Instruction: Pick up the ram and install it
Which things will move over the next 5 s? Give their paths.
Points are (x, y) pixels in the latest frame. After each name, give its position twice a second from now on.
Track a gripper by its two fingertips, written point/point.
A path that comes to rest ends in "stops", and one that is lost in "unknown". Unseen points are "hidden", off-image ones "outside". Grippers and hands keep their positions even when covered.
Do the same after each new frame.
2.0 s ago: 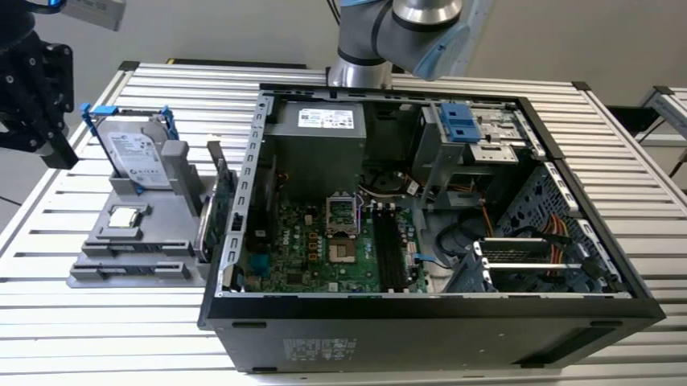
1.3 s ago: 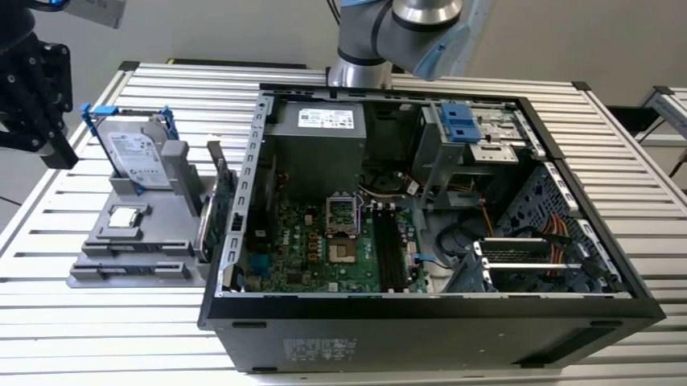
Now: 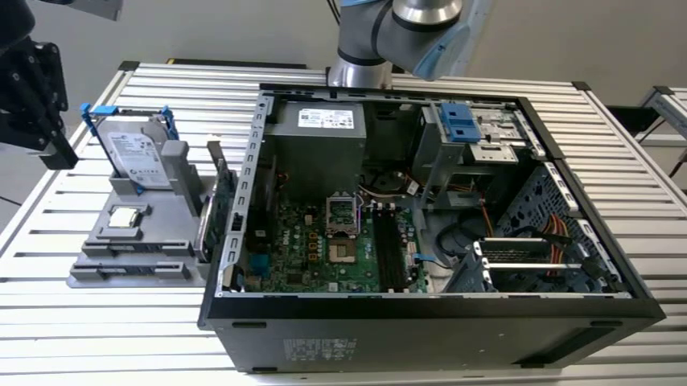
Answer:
gripper: (66, 164)/(66, 164) (66, 164)/(66, 164) (66, 164)/(66, 164) (66, 164)/(66, 164) (73, 125)/(44, 188) (72, 125)/(44, 188) (72, 125)/(44, 188) (74, 125)/(43, 189) (77, 127)/(42, 191) (80, 130)/(44, 193) (82, 132)/(44, 196)

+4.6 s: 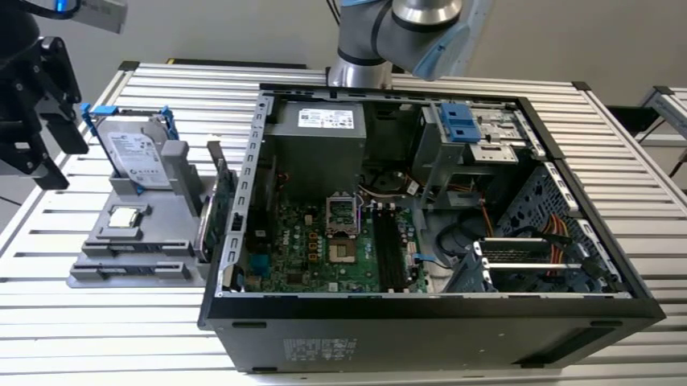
gripper: (80, 130)/(44, 194) (82, 133)/(45, 196) (84, 134)/(45, 198) (85, 136)/(46, 199) (86, 137)/(48, 201) (87, 139)/(49, 202) (89, 141)/(51, 204) (90, 143)/(52, 206) (91, 145)/(54, 208) stops

